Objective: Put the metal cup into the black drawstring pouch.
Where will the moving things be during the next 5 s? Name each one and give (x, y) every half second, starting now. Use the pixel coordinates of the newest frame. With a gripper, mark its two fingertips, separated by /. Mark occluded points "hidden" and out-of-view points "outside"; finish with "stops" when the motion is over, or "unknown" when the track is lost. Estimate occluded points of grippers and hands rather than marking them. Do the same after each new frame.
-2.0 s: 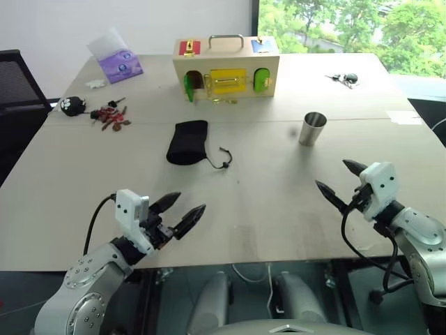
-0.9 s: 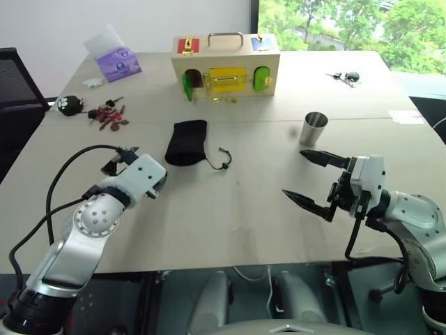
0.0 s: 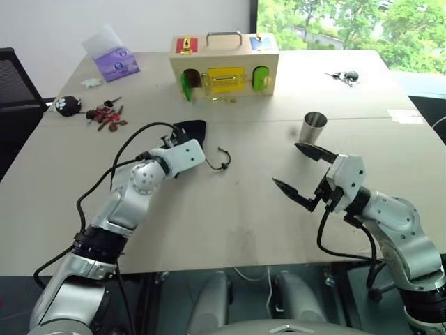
black drawstring pouch: (187, 143) (195, 147) (198, 150) (199, 154) (220, 159) (239, 162) (244, 155) (237, 153) (227, 164) (225, 161) (228, 155)
metal cup: (313, 128) (312, 128) (314, 129) (317, 136) (299, 163) (273, 179) (255, 179) (256, 172) (256, 167) (249, 173) (240, 180)
left gripper: (176, 142)/(188, 162) (194, 149)/(197, 155) (198, 154)/(200, 158) (200, 157)/(201, 161) (223, 157)/(224, 161) (241, 156)/(241, 160) (243, 158)/(243, 163) (237, 163)/(237, 167) (229, 160)/(229, 165) (226, 157)/(226, 161) (227, 162)/(227, 166)
right gripper: (272, 179)/(294, 144) (302, 117)/(325, 100) (317, 126)/(321, 114) (320, 133)/(322, 124) (308, 158)/(310, 150) (286, 175)/(287, 165) (266, 176)/(267, 168) (263, 172)/(266, 165) (261, 171)/(265, 164) (259, 178)/(263, 171) (251, 182)/(255, 176)

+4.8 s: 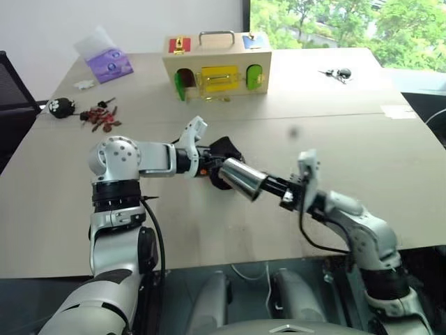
black drawstring pouch: (225, 163) (232, 144) (217, 150) (210, 154) (209, 157) (207, 156) (210, 142) (221, 125) (222, 122) (234, 135) (231, 144)
metal cup: (242, 179) (237, 183) (241, 179) (237, 178) (232, 181) (222, 176) (213, 166) hidden hidden hidden (234, 149)
left gripper: (227, 161)/(227, 165) (226, 163)/(226, 167) (220, 164)/(220, 169) (216, 164)/(216, 168) (214, 162)/(214, 166) (218, 161)/(218, 165) (230, 152)/(230, 156) (240, 135)/(241, 138) (244, 131)/(246, 134) (245, 130)/(246, 133) (229, 134)/(230, 137)
right gripper: (256, 182)/(259, 175) (244, 182)/(247, 177) (248, 180)/(251, 174) (245, 179)/(248, 174) (240, 181)/(244, 175) (231, 177)/(234, 171) (224, 158)/(227, 152) (233, 135)/(236, 129) (232, 130)/(236, 124) (239, 138)/(243, 126) (233, 142)/(259, 117)

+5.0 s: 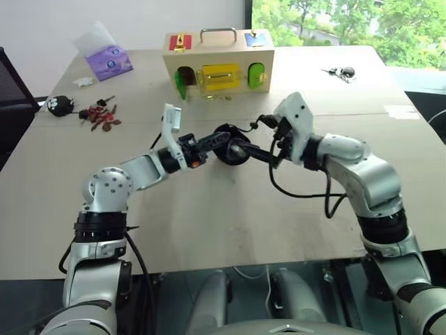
black drawstring pouch: (231, 144) (218, 144) (219, 147) (213, 157) (208, 167) (197, 168) (186, 169) (181, 168) (182, 169) (216, 163) (249, 155)
metal cup: (234, 149) (222, 149) (222, 152) (217, 162) (213, 170) (200, 171) (187, 172) (182, 171) (183, 173) hidden hidden
left gripper: (229, 134)/(230, 137) (219, 132)/(220, 135) (217, 134)/(218, 137) (210, 147)/(211, 151) (206, 158)/(206, 162) (192, 161)/(193, 165) (179, 164)/(180, 167) (173, 164)/(173, 167) (174, 165)/(174, 168) (204, 137)/(215, 146) (245, 97)/(266, 110)
right gripper: (233, 142)/(259, 117) (256, 166)/(274, 140) (224, 171)/(244, 152) (245, 148)/(256, 137) (266, 128)/(269, 124) (249, 155)/(258, 143) (233, 182)/(247, 161) (211, 185)/(223, 165) (218, 167)/(223, 158) (250, 116)/(252, 110) (268, 71)/(269, 63)

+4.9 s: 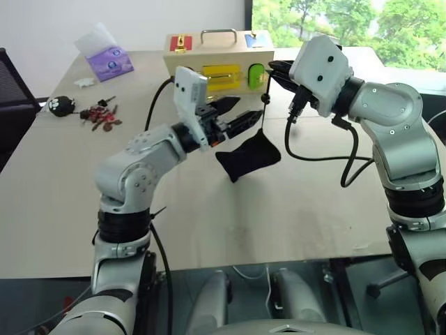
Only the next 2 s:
left gripper: (240, 98)/(263, 112) (264, 96)/(276, 103) (274, 96)/(281, 101) (248, 104)/(264, 113) (222, 111)/(246, 125)
right gripper: (268, 71)/(269, 64) (269, 70)/(269, 63) (277, 76)/(281, 67) (309, 114)/(324, 100) (341, 153)/(368, 133)

